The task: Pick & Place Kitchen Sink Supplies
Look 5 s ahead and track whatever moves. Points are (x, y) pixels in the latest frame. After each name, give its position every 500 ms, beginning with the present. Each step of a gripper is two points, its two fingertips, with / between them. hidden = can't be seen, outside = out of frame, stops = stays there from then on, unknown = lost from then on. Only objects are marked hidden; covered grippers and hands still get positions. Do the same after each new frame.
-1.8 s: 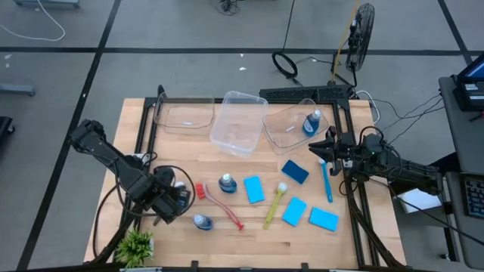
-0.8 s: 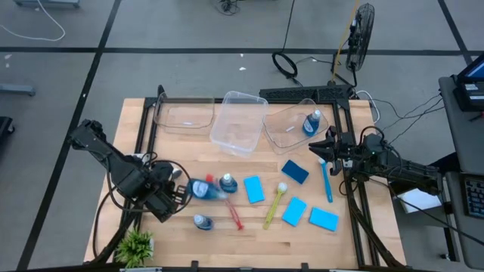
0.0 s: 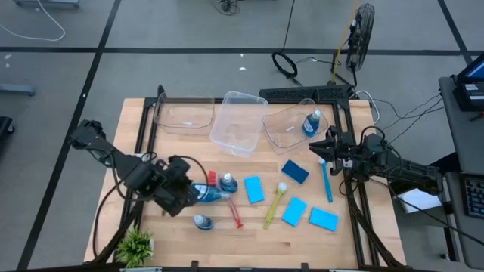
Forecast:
robot's left gripper: (189, 177)/(192, 180) (217, 182)/(219, 186) (222, 193)/(224, 197) (223, 193)/(226, 204) (223, 192)/(226, 203) (223, 191)/(226, 201) (226, 187)/(228, 198) (226, 189)/(228, 199) stops

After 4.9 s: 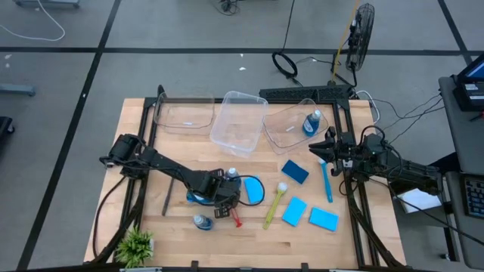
robot's left gripper: (224, 191)/(225, 198) (222, 191)/(223, 197) (220, 183)/(221, 190) (218, 181)/(220, 187) (216, 173)/(218, 179) (211, 178)/(213, 183) (209, 178)/(211, 183) (209, 170)/(212, 174) (206, 172)/(209, 176) (204, 172)/(207, 176) (199, 171)/(203, 175)

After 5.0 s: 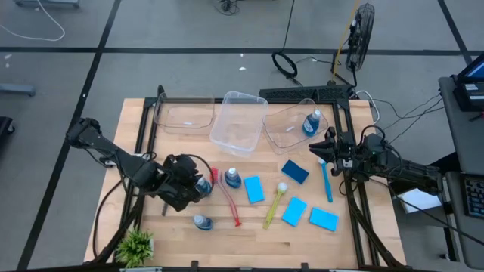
robot's left gripper: (199, 171)/(203, 175) (198, 173)/(202, 176) (196, 179)/(200, 181) (198, 174)/(201, 176) (198, 169)/(202, 171) (200, 165)/(203, 167) (198, 165)/(201, 167) (193, 160)/(202, 165) (193, 171)/(204, 176) (196, 172)/(207, 177) (197, 173)/(208, 179)

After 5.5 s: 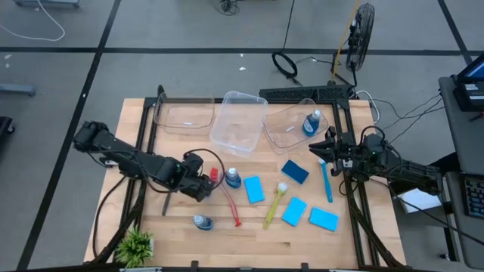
blue dish soap bottle: (204, 187) (204, 187) (203, 186) (203, 186) (204, 184) (209, 176) (222, 170) (236, 167) (252, 164) (254, 164) (256, 163)
robot's left gripper: (195, 172)/(205, 178) (194, 172)/(203, 178) (197, 173)/(203, 176) (198, 171)/(204, 175) (200, 169)/(205, 173) (207, 160)/(212, 166) (214, 150)/(218, 155) (238, 145)/(241, 151) (255, 146)/(257, 152) (261, 147)/(263, 154) (261, 146)/(263, 153)
robot's right gripper: (309, 149)/(309, 147) (309, 149)/(309, 147) (309, 149)/(309, 147) (309, 149)/(309, 147) (309, 149)/(309, 147) (310, 152)/(309, 149) (305, 152)/(305, 149) (291, 153)/(289, 147) (279, 153)/(275, 141) (275, 150)/(267, 140) (266, 149)/(257, 140)

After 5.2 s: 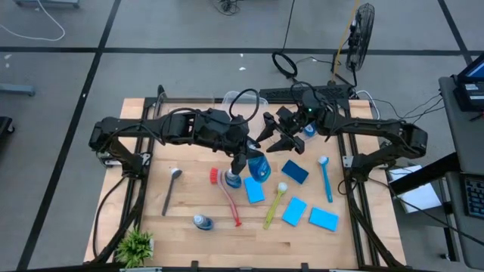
blue dish soap bottle: (257, 163) (260, 162) (260, 163) (260, 164) (261, 163) (262, 161) (260, 160) (265, 148) (273, 128) (281, 108) (290, 110)
robot's left gripper: (261, 146)/(263, 153) (263, 145)/(264, 151) (267, 147)/(268, 154) (266, 147)/(267, 153) (267, 144)/(268, 151) (267, 143)/(269, 150) (267, 144)/(269, 151) (262, 134)/(264, 150) (232, 124)/(238, 138) (220, 121)/(226, 134) (215, 110)/(221, 123)
robot's right gripper: (266, 151)/(257, 142) (267, 152)/(257, 143) (261, 155)/(251, 147) (261, 158)/(250, 150) (262, 161)/(251, 154) (260, 159)/(250, 152) (257, 157)/(251, 152) (257, 156)/(251, 152) (252, 131)/(250, 125) (270, 101)/(274, 95) (293, 101)/(299, 99)

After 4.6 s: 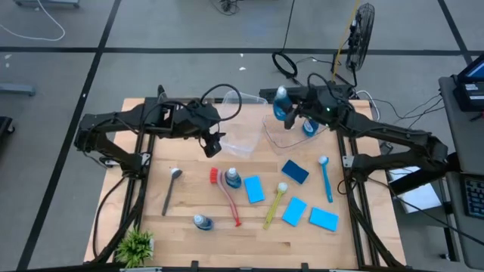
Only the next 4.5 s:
blue dish soap bottle: (282, 104) (292, 111) (303, 118) (303, 122) (301, 123) (300, 124) stops
robot's left gripper: (219, 119)/(225, 132) (214, 108)/(221, 120) (214, 106)/(222, 117) (210, 106)/(217, 117) (195, 108)/(202, 118) (195, 111)/(202, 121) stops
robot's right gripper: (276, 100)/(280, 94) (297, 103)/(304, 101) (300, 109)/(307, 108) (297, 112)/(304, 110) (295, 114)/(303, 113) (295, 115)/(303, 114) (295, 116)/(304, 114) (294, 116)/(304, 113) (295, 112)/(306, 109) (305, 104)/(316, 100)

